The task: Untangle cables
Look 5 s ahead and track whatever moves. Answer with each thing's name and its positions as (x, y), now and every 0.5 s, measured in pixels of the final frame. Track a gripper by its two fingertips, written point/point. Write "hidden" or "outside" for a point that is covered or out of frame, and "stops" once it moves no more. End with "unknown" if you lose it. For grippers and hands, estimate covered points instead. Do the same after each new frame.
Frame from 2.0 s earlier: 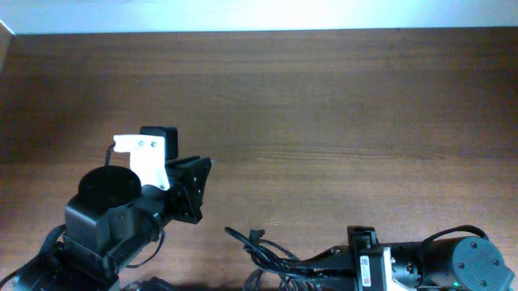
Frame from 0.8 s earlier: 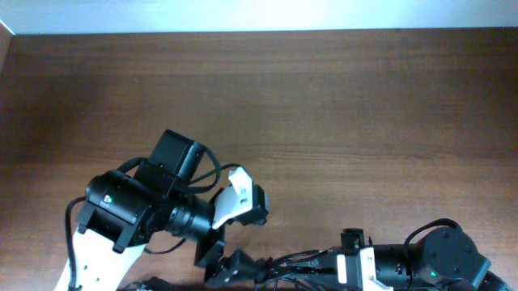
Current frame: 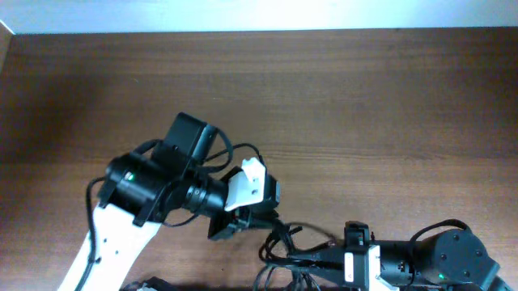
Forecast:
thick black cable: (287, 257) (281, 177) (280, 126) (282, 126) (274, 137) (266, 148) (265, 152) (267, 152) (268, 147) (270, 139) (258, 144)
thin black cable with dark plugs: (285, 268) (280, 192) (279, 142) (279, 140) (273, 151) (266, 161) (265, 166) (268, 166) (268, 161) (269, 152) (256, 160)
thin black cable with gold plugs: (283, 273) (277, 196) (275, 147) (275, 146) (269, 157) (263, 167) (262, 171) (264, 171) (264, 167) (264, 157) (252, 164)
robot's left gripper: (277, 219)/(276, 233) (286, 127)/(286, 127) (224, 97)/(224, 96) (198, 136)/(228, 119) (237, 136)/(251, 135) (240, 137)/(250, 134) (239, 148)/(240, 148) (256, 154)/(270, 144) (260, 148)/(269, 134) (253, 148)/(274, 119) (268, 140)/(282, 122)
robot's right gripper: (288, 261)/(288, 260) (322, 162)/(322, 162) (302, 111)/(302, 111) (292, 118)/(293, 118) (284, 131)/(284, 131) (282, 135)/(282, 135) (281, 134)/(281, 134) (284, 133)/(284, 132) (284, 131)/(285, 130) (291, 127)/(291, 127) (289, 127)/(290, 127)

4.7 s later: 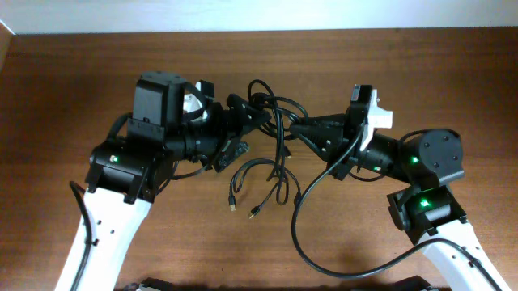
thick black cable: (270, 137) (250, 148) (229, 159) (214, 169) (221, 174) (228, 179) (241, 181) (247, 188) (251, 187) (254, 189) (263, 190)
thin black cable with dark plugs: (269, 154) (248, 164) (227, 174) (212, 183) (218, 188) (225, 192) (238, 196) (242, 204) (245, 203) (249, 204) (259, 206)
thin black cable with gold plugs: (264, 158) (244, 168) (223, 178) (209, 187) (215, 190) (222, 194) (234, 197) (236, 206) (239, 206) (243, 208) (253, 209)
robot's left gripper: (248, 144)/(270, 115) (273, 132)/(276, 129) (250, 142)/(251, 142) (208, 148)/(208, 148) (227, 159)/(227, 159) (216, 160)/(216, 160) (232, 160)/(232, 160) (230, 180)/(230, 180) (225, 166)/(225, 166) (242, 168)/(242, 168) (246, 188)/(247, 188)
robot's right gripper: (292, 125)/(293, 124) (288, 131)/(288, 131) (279, 152)/(292, 124) (250, 191)/(269, 169) (259, 169)/(275, 158) (255, 176)/(271, 164) (259, 177)/(259, 176) (301, 166)/(301, 166) (279, 184)/(296, 172) (270, 182)/(270, 182) (297, 168)/(297, 168)

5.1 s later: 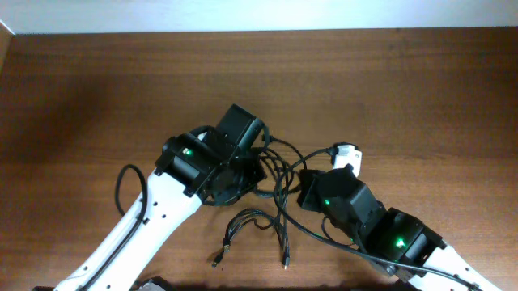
thick black cable: (267, 186) (262, 191) (265, 191) (269, 192) (294, 185) (247, 155) (237, 145) (251, 146) (251, 145) (251, 145) (240, 135)
thin black cable with dark plugs: (262, 205) (257, 206) (260, 206) (265, 206) (291, 198) (244, 168) (233, 160) (248, 155) (251, 152) (251, 152) (240, 153)
thin black cable with gold plugs: (256, 209) (251, 210) (254, 210) (258, 211) (280, 208) (238, 175) (234, 166) (248, 172) stops
robot's left gripper: (251, 183)/(251, 183) (222, 176)/(222, 176) (241, 178)/(241, 178) (236, 182)/(236, 182) (287, 163)/(287, 163) (197, 127)/(197, 127) (192, 121)/(218, 126) (196, 143)/(236, 150) (197, 139)/(235, 139) (181, 139)/(217, 133) (201, 146)/(201, 146)
robot's right gripper: (303, 172)/(304, 173) (268, 185)/(295, 164) (278, 172)/(279, 172) (313, 179)/(343, 176) (308, 180)/(344, 178) (339, 175)/(379, 188) (336, 179)/(376, 193) (333, 181)/(374, 193) (331, 184)/(373, 196) stops

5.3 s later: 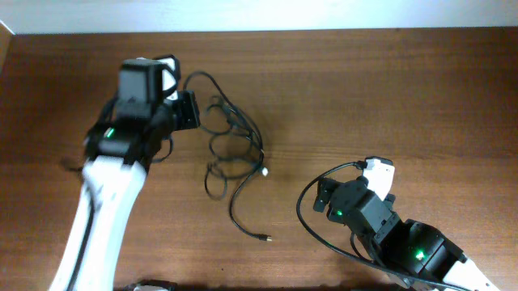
thick black cable: (230, 125) (229, 115) (242, 126) (255, 136) (268, 137) (281, 129) (295, 120) (261, 140) (268, 162) (279, 178) (296, 148)
thin black cable with dark plugs: (229, 154) (254, 149) stops
robot's left gripper: (190, 104)/(190, 104) (192, 98)/(192, 98) (225, 109)/(225, 109) (214, 107)/(214, 107) (211, 100)/(211, 100) (224, 106)/(224, 106) (224, 105)/(224, 105) (209, 107)/(209, 107) (245, 134)/(245, 134) (245, 131)/(245, 133) (234, 119)/(257, 156)
robot's right gripper: (322, 182)/(364, 192) (294, 186)/(332, 177) (306, 187)/(347, 179) (359, 184)/(407, 190) (291, 181)/(332, 170) (270, 176)/(308, 158) (394, 175)/(437, 185) (309, 190)/(339, 161) (297, 183)/(317, 153) (292, 178)/(292, 177) (314, 130)/(314, 130)

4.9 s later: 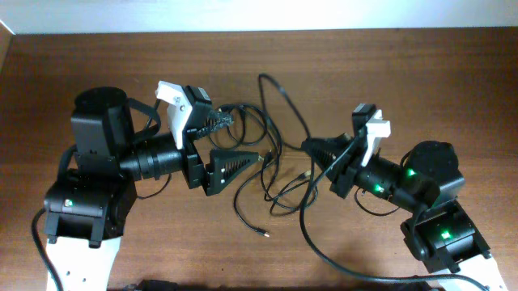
thick black cable: (291, 154) (324, 113) (288, 143) (269, 131) (353, 90) (441, 96) (489, 142) (508, 167) stops
robot's left gripper: (234, 119)/(257, 156) (225, 117)/(254, 150) (157, 110)/(205, 122) stops
robot's right gripper: (304, 145)/(304, 145) (345, 104)/(346, 104) (306, 148)/(306, 148) (282, 119)/(282, 119) (345, 62)/(345, 62) outside outside outside (333, 127)/(365, 138) (254, 169)/(274, 168) (259, 172)/(271, 172)

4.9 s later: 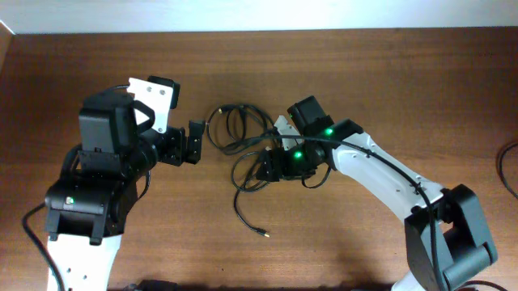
thin black cable with dark plugs: (254, 147) (288, 127) (332, 140) (392, 145) (444, 136) (435, 147) (429, 146) (427, 133) (456, 99) (460, 100) (464, 101)
thin black cable with gold plugs: (248, 163) (255, 161) (270, 164) (281, 168) stops
robot's right gripper: (257, 176)/(275, 175) (303, 120)/(304, 120) (479, 121)/(479, 121) outside (480, 76)/(502, 103) (407, 122)/(441, 146) (404, 162)/(437, 184) (408, 134)/(438, 156) (468, 89)/(498, 111) (334, 120)/(370, 115) (275, 144)/(305, 134)

